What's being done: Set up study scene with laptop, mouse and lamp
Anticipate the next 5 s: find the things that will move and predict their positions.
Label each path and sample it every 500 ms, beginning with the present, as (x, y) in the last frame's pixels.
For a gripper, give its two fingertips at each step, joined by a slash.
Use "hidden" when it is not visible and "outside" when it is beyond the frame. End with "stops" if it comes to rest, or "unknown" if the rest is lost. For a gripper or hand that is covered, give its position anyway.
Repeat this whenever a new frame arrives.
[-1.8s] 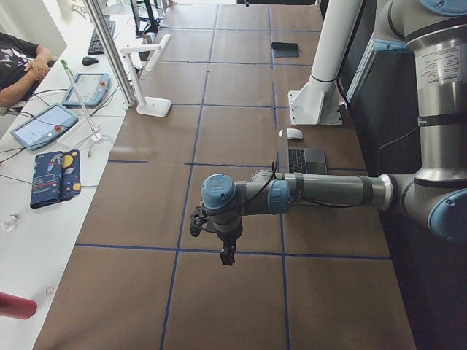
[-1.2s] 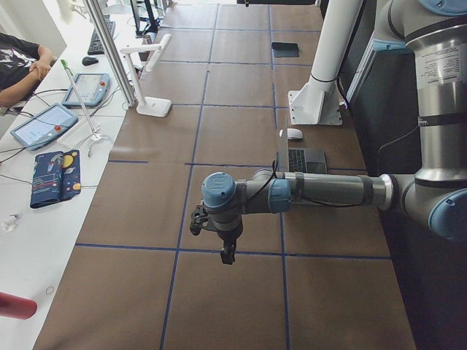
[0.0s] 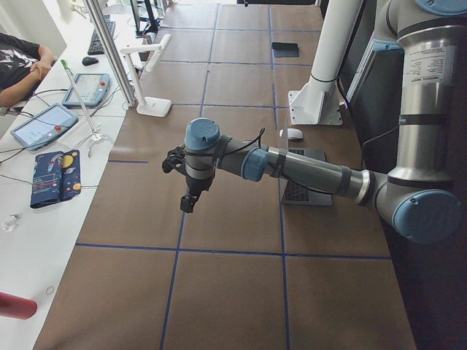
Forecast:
grey laptop: (302, 172) (302, 172) (302, 172) (302, 172) (302, 172) (302, 172) (302, 172) (298, 172) (288, 172) (270, 162) (249, 148)
robot's left gripper: (191, 209)/(206, 190) (199, 171)/(218, 159) (225, 148)/(245, 139) (254, 134)/(274, 128) (265, 141)/(286, 136) (273, 145)/(294, 141) (276, 146)/(291, 142) (277, 144)/(281, 144) (264, 144)/(265, 144) (251, 138)/(252, 138) (230, 117)/(231, 117)

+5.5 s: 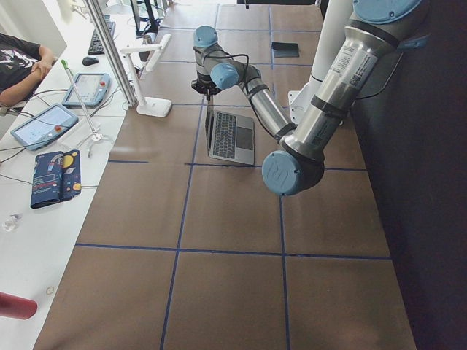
grey laptop: (228, 133) (218, 121) (208, 109) (203, 108) (199, 106) (194, 106) (190, 106) stops
robot's left gripper: (209, 99)/(209, 99) (197, 86)/(198, 86) (192, 76)/(193, 76) (185, 69)/(186, 70) (179, 72)/(180, 72) (176, 76)/(178, 76) (174, 76)/(180, 78) (179, 90)/(188, 91) (184, 106)/(194, 107) (179, 123)/(195, 124) (174, 142)/(195, 138)

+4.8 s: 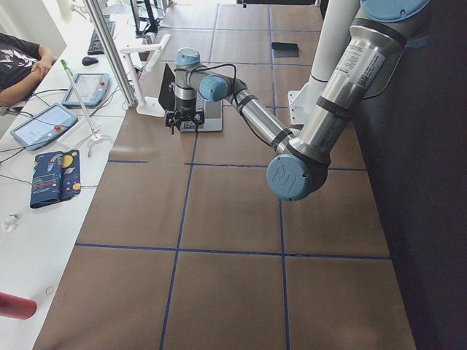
black mouse pad: (285, 50) (285, 50) (285, 50) (285, 50) (285, 50) (285, 50) (285, 50) (285, 50) (284, 50) (280, 51) (276, 52)
robot's left gripper: (175, 135)/(195, 133) (179, 157)/(198, 148) (194, 177)/(208, 161) (204, 181)/(215, 163) (206, 179)/(216, 162) stops
robot's right gripper: (245, 8)/(243, 2) (244, 7)/(241, 1) (244, 7)/(241, 2) (250, 15)/(249, 10) (261, 24)/(260, 20) (271, 33)/(270, 30) (275, 41)/(273, 36) (277, 42)/(275, 37) (278, 46)/(277, 41) (278, 46)/(278, 44) (275, 44)/(274, 44)

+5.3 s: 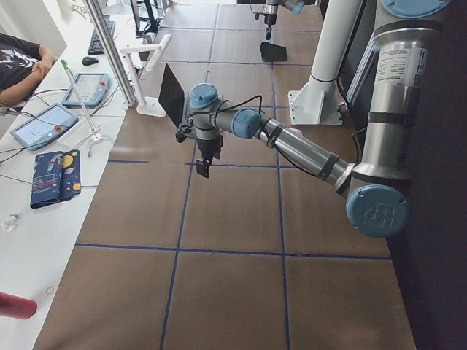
black mouse pad: (274, 52) (259, 61) (244, 68) (232, 72) (221, 75) (211, 78) (207, 80) stops
robot's left gripper: (207, 177)/(217, 160) (207, 177)/(218, 159) (207, 177)/(218, 160) (207, 177)/(217, 159) (207, 176)/(218, 159) (207, 176)/(218, 159) (207, 174)/(217, 157) (208, 166)/(216, 148) (220, 153)/(226, 136) (241, 142)/(245, 127) (263, 138)/(266, 125)
robot's right gripper: (266, 46)/(266, 46) (252, 54)/(252, 54) (238, 60)/(238, 60) (220, 67)/(220, 67) (206, 71)/(207, 71) (201, 72)/(201, 72) (202, 73)/(204, 70) (204, 61)/(206, 54) (214, 44)/(212, 36) (221, 23)/(217, 16) (233, 10)/(228, 3)

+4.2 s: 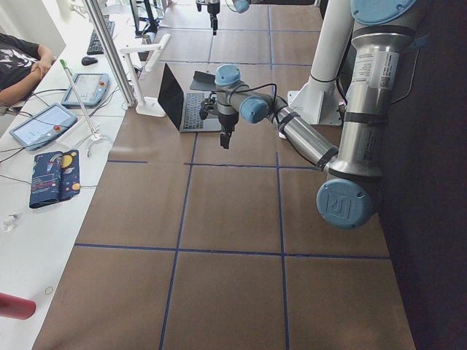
white computer mouse: (291, 134) (291, 134) (291, 134) (291, 134) (291, 134) (291, 134) (291, 134) (288, 129) (284, 123) (277, 116) (264, 106)
robot's left gripper: (226, 149)/(232, 132) (248, 140)/(251, 126) (271, 138)/(273, 125) (288, 136)/(288, 123) (291, 135)/(291, 122) (291, 138)/(291, 126) (291, 139)/(291, 128) (291, 136)/(291, 128) (288, 130)/(288, 122) (278, 120)/(278, 111) (265, 111)/(265, 102)
robot's right gripper: (216, 36)/(214, 29) (225, 17)/(221, 11) (234, 8)/(229, 2) stops

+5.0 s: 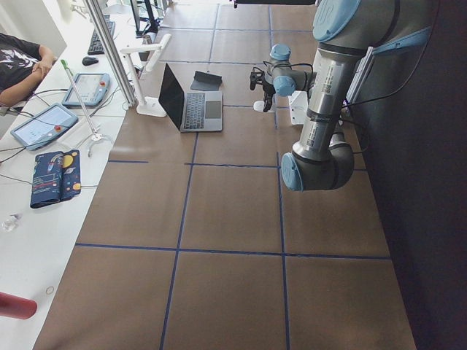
white computer mouse: (264, 106) (249, 97) (233, 88) (221, 81) (216, 77) (212, 74) (212, 77) (213, 79) (213, 79) hidden hidden
robot's left gripper: (265, 111)/(265, 102) (251, 104)/(251, 95) (236, 95)/(236, 87) (220, 82)/(220, 75) (212, 76)/(212, 69) (214, 78)/(213, 71) (216, 76)/(215, 67) (214, 69)/(213, 58) (212, 74)/(214, 63) (210, 94)/(217, 83) (208, 115)/(220, 104)

